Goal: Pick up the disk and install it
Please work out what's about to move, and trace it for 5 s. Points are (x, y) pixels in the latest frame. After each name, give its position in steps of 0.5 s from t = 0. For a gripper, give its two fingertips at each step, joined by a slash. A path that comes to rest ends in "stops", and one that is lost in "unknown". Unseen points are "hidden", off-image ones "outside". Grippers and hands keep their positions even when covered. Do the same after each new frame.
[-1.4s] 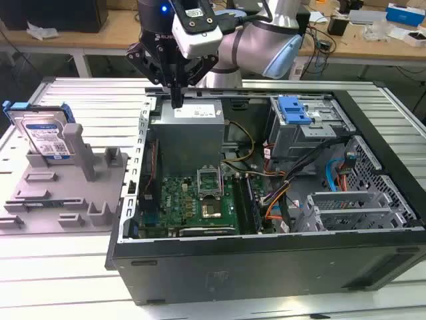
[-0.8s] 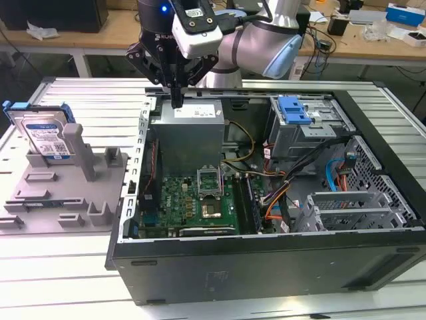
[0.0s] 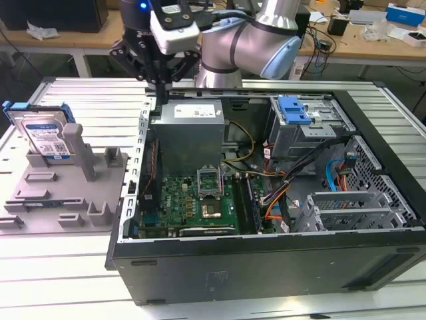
gripper: (162, 101)/(162, 101) (146, 99)/(146, 99) (122, 97)/(122, 97) (100, 94)/(99, 94) (86, 91)/(86, 91) (75, 89)/(75, 89) (64, 86)/(63, 86) (51, 83)/(50, 83) (45, 83)/(45, 83) stops

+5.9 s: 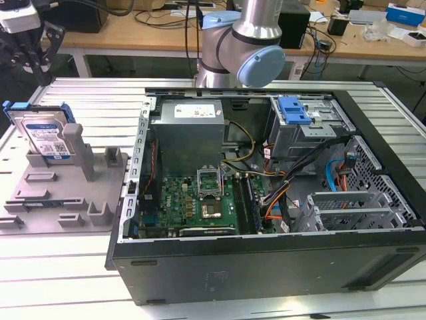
gripper: (45, 83)/(44, 83) (44, 83)/(44, 83) (47, 83)/(39, 84) (54, 80)/(31, 85) (53, 79)/(30, 86) (54, 78)/(28, 87) (54, 78)/(28, 87) (54, 78)/(30, 88) (53, 78)/(30, 89) (51, 78)/(30, 91) (49, 79)/(30, 92)

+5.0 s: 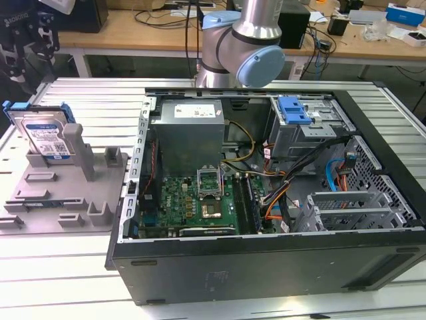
gripper: (49, 79)/(30, 92) (48, 81)/(32, 94) (48, 81)/(34, 95) (47, 81)/(36, 95) (48, 80)/(36, 93) (45, 80)/(33, 94) (41, 82)/(30, 95) (35, 84)/(24, 97) (30, 86)/(19, 100) (28, 88)/(17, 102) (27, 90)/(16, 104)

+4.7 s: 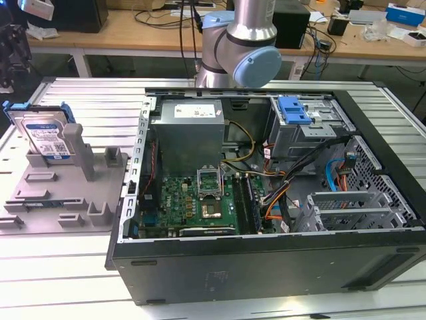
gripper: (28, 89)/(17, 103) (27, 92)/(16, 105) (26, 94)/(16, 108) (28, 97)/(17, 111) (27, 99)/(16, 113) (27, 102)/(16, 116) (28, 104)/(17, 118) (28, 105)/(18, 119) (29, 107)/(19, 121) (30, 109)/(20, 123) (31, 110)/(21, 125)

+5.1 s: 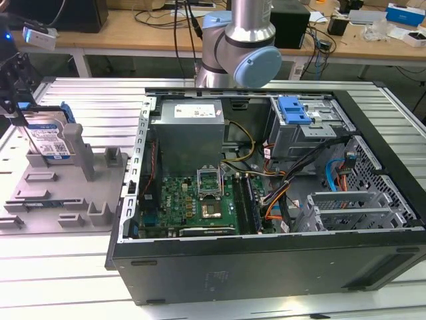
hard drive in blue caddy: (45, 134) (45, 134) (45, 134) (45, 134) (45, 134) (45, 134) (45, 134) (45, 134) (45, 133) (44, 130) (40, 122)
gripper: (31, 111)/(21, 125) (31, 112)/(22, 126) (32, 113)/(22, 127) (32, 116)/(24, 127) (32, 117)/(25, 127) (32, 117)/(25, 127) (32, 118)/(26, 127) (32, 118)/(26, 127) (32, 118)/(26, 127) (30, 115)/(24, 123) (25, 107)/(19, 116)

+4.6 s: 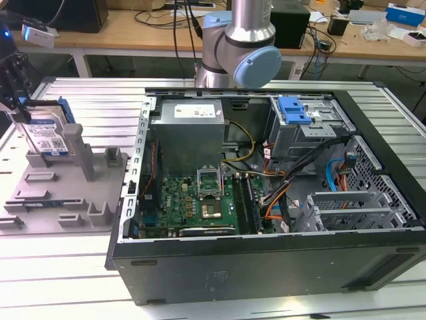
hard drive in blue caddy: (43, 129) (39, 120) (34, 110) (28, 98) (20, 83) (14, 68) (7, 54) (4, 45) (7, 44) (14, 49) (19, 53)
gripper: (29, 114)/(23, 122) (24, 105)/(18, 114) (18, 94)/(11, 102) (11, 80)/(3, 88) (3, 67)/outside outside outside outside outside outside outside

